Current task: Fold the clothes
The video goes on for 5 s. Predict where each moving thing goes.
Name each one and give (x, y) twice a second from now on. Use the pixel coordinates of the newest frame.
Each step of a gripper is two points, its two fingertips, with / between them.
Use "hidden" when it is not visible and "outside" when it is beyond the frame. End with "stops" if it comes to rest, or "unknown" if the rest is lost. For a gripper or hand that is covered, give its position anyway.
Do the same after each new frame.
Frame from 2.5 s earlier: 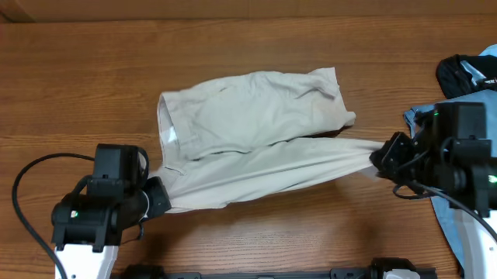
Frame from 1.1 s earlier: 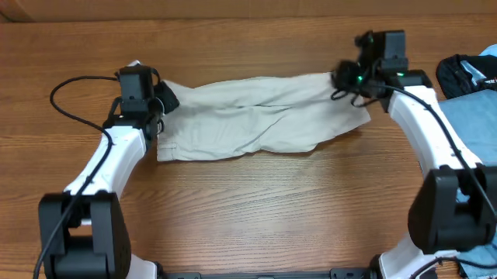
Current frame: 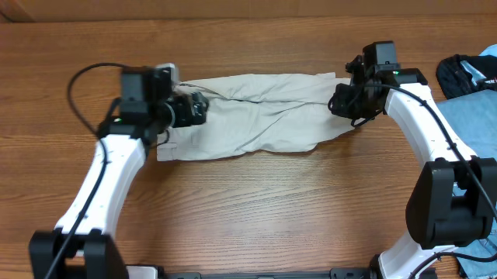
beige shorts: (252, 116) (252, 116) (240, 135) (230, 149) (229, 147) (229, 146) (229, 146) (229, 146) (223, 145) (212, 144) (202, 143)
robot's left gripper: (176, 107)/(209, 104) (193, 90)/(223, 86) (184, 126)/(215, 115) (169, 142)/(202, 132) (137, 130)/(172, 114) (124, 165)/(162, 149) (131, 173)/(162, 155) (137, 173)/(164, 157) (155, 162)/(159, 160) (140, 154)/(144, 152) (138, 135)/(143, 132)
robot's right gripper: (333, 110)/(333, 110) (313, 115)/(313, 115) (311, 138)/(311, 138) (312, 140)/(315, 141) (318, 116)/(322, 116) (319, 118)/(323, 118) (321, 119)/(324, 119) (321, 120)/(325, 120) (321, 121)/(324, 120) (280, 119)/(280, 119) (227, 138)/(227, 138)

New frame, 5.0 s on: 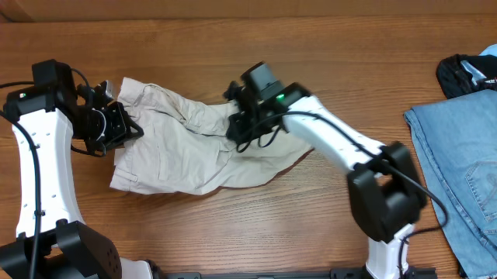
beige shorts: (202, 143) (193, 137) (190, 135) (200, 136) (212, 138) (224, 139) (225, 140) (227, 140) (226, 144) (228, 149) (234, 145)
robot's left gripper: (138, 135)/(143, 132) (142, 116)/(147, 112) (142, 114)/(148, 111) (172, 105)/(179, 102) (198, 103)/(207, 101) (224, 110)/(237, 107) (203, 91)/(239, 83) (194, 95)/(226, 93) (193, 135)/(223, 133) (189, 159)/(219, 156) (189, 114)/(224, 116)
robot's right gripper: (227, 138)/(227, 138) (177, 154)/(177, 154) (222, 142)/(223, 142) (276, 132)/(276, 132) (278, 152)/(278, 152) (275, 156)/(276, 156) (295, 148)/(296, 148) (266, 125)/(266, 125) (263, 164)/(263, 164) (274, 152)/(274, 152) (295, 126)/(295, 126)

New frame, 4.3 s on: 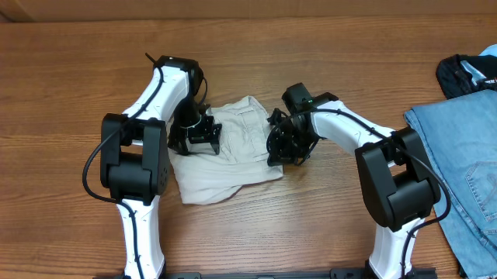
beige shorts: (225, 151) (233, 145) (235, 146) (235, 146) (222, 145) (124, 120) (86, 110) stops
robot's left gripper: (188, 156)/(218, 154) (191, 140)/(226, 138) (183, 94)/(216, 97) (202, 122)/(226, 123) (212, 132)/(213, 132) (97, 115)/(98, 114) (47, 110)/(62, 101) (31, 104)/(65, 85) (111, 106)/(150, 97) (116, 106)/(163, 104) (93, 162)/(152, 167)
robot's right gripper: (272, 163)/(272, 163) (284, 138)/(284, 138) (298, 113)/(298, 113) (300, 104)/(300, 104) (301, 106)/(301, 106) (302, 109)/(302, 109) (301, 109)/(302, 109) (273, 96)/(309, 92) (292, 64)/(328, 66) (329, 72)/(371, 80) (351, 115)/(397, 118)

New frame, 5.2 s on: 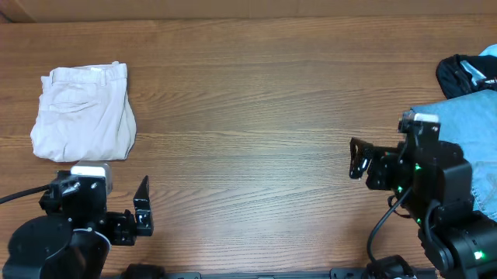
robot's left gripper: (88, 176)/(147, 179) (92, 198)/(148, 200) (92, 198)/(148, 200) (92, 199)/(148, 201) (92, 199)/(148, 201) (92, 199)/(148, 201) (92, 199)/(148, 201) (91, 197)/(147, 196) (118, 184)/(163, 181) (127, 165)/(170, 163) (126, 164)/(169, 164)
robot's right gripper: (352, 142)/(398, 145) (350, 148)/(395, 151) (351, 133)/(396, 134) (347, 154)/(388, 150) (356, 156)/(395, 156) stops

